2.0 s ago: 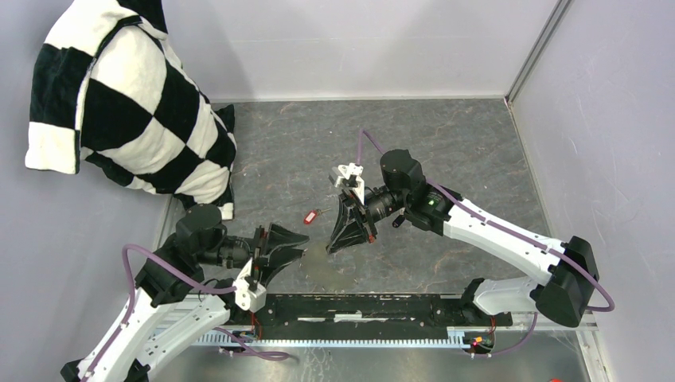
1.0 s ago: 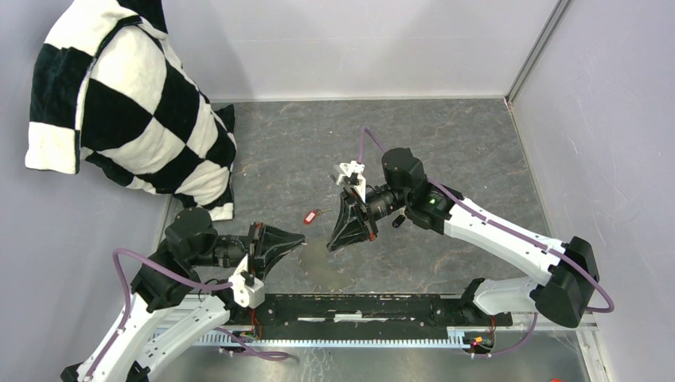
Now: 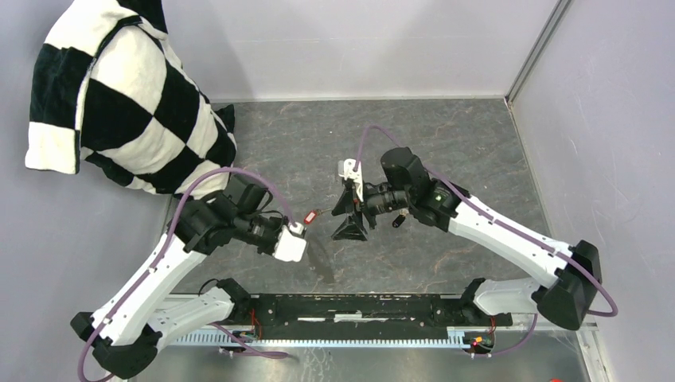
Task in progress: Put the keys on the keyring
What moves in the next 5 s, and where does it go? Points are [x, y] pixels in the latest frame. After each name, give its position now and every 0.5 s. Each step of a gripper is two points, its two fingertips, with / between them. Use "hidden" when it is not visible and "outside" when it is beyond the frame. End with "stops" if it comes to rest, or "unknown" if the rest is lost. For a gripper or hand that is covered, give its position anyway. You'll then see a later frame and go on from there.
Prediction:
large flat metal keyring: [319, 257] [300, 259] [308, 251] [321, 243] [312, 248] [303, 254] [308, 251] [310, 251] [310, 253] [312, 253] [316, 252]
robot's left gripper: [303, 247]/[303, 247] [307, 244]/[307, 244] [307, 242]/[307, 242] [306, 242]/[306, 242] [305, 241]/[305, 241] [304, 241]/[304, 241] [307, 225]/[305, 245] [308, 229]/[307, 249] [315, 231]/[315, 242] [315, 238]/[314, 249] [314, 242]/[314, 248]
robot's right gripper: [332, 236]/[332, 215] [316, 240]/[315, 227] [312, 245]/[311, 235] [309, 244]/[309, 242] [307, 243]/[307, 243] [306, 242]/[306, 240] [307, 243]/[307, 243] [317, 234]/[317, 234] [316, 240]/[316, 240] stops

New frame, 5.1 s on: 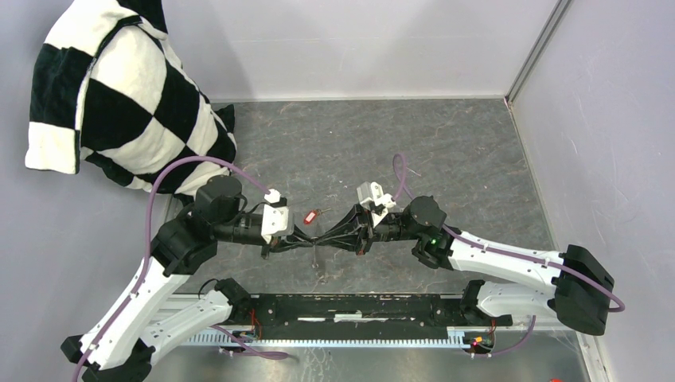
robot's right gripper: [315, 241]/[315, 241] [313, 240]/[311, 224] [313, 245]/[310, 232] [311, 240]/[310, 236] [313, 237]/[313, 237] [319, 246]/[319, 246] [315, 246]/[315, 246] [313, 242]/[313, 242] [311, 241]/[311, 241] [308, 239]/[306, 229] [311, 239]/[306, 221]

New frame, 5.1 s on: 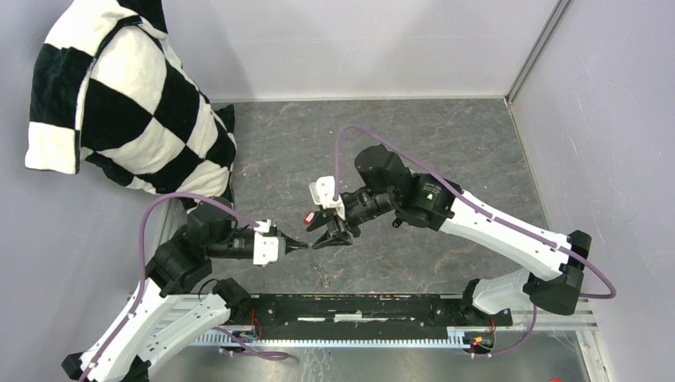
large flat metal keyring: [320, 263] [319, 262] [314, 258] [316, 259] [321, 261] [321, 259] [313, 253] [310, 252] [311, 254] [314, 258] [314, 263]
robot's left gripper: [309, 246]/[309, 246] [308, 247]/[308, 247] [308, 246]/[308, 246] [308, 248]/[308, 248] [303, 230]/[304, 247] [310, 235]/[311, 247] [311, 235]/[312, 249] [300, 238]/[300, 242] [307, 249]/[307, 254] [309, 243]/[309, 256] [311, 241]/[311, 255]
robot's right gripper: [313, 245]/[308, 230] [312, 248]/[308, 236] [308, 244]/[307, 242] [308, 245]/[308, 245] [321, 249]/[321, 249] [318, 243]/[318, 243] [314, 242]/[314, 242] [313, 239]/[313, 239] [310, 238]/[310, 238] [309, 245]/[309, 245] [308, 247]/[308, 247]

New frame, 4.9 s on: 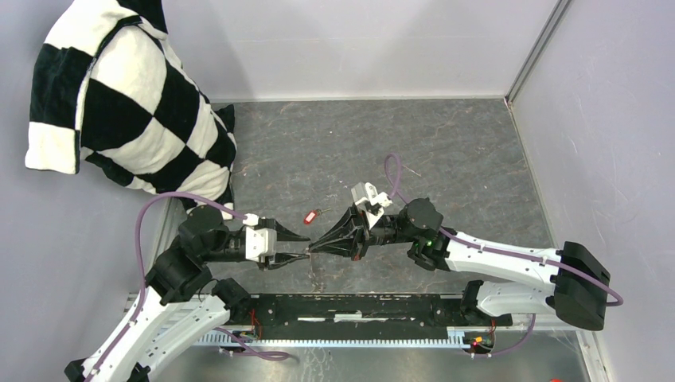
robot's right gripper: [309, 247]/[309, 247] [309, 245]/[309, 245] [312, 249]/[311, 239] [305, 242]/[303, 222] [309, 245]/[308, 238] [307, 244]/[305, 233] [309, 253]/[305, 236] [304, 247]/[302, 237] [304, 241]/[304, 241] [316, 240]/[316, 240] [312, 238]/[312, 238]

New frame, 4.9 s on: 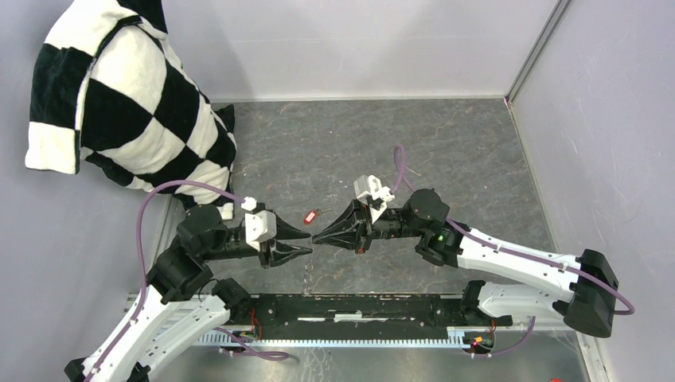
large flat metal keyring: [309, 260] [318, 252] [313, 261] [316, 260] [318, 258] [317, 254] [315, 260] [310, 258] [311, 252] [306, 246] [302, 244]
robot's left gripper: [311, 236]/[313, 249] [313, 247]/[313, 248] [312, 250]/[312, 250] [309, 253]/[309, 253] [310, 249]/[310, 249] [311, 249]/[311, 254] [311, 253]/[311, 253] [309, 249]/[309, 249] [308, 242]/[308, 242] [301, 228]/[301, 228] [295, 231]/[295, 231]
robot's right gripper: [312, 238]/[312, 238] [310, 240]/[310, 240] [311, 244]/[311, 243] [315, 248]/[313, 228] [312, 249]/[311, 241] [313, 245]/[313, 245] [313, 247]/[313, 247] [313, 246]/[312, 238] [345, 207]/[358, 186] [349, 220]/[360, 205] [316, 208]/[324, 197]

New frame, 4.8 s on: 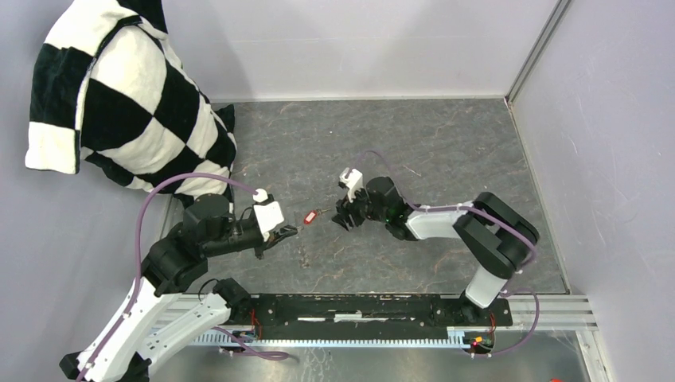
robot's right gripper: [333, 218]/[342, 205] [308, 206]/[313, 197] [312, 212]/[317, 204] [314, 212]/[317, 206] [314, 209]/[314, 209] [320, 212]/[320, 212] [310, 209]/[313, 203] [310, 210]/[312, 205] [312, 210]/[313, 208] stops

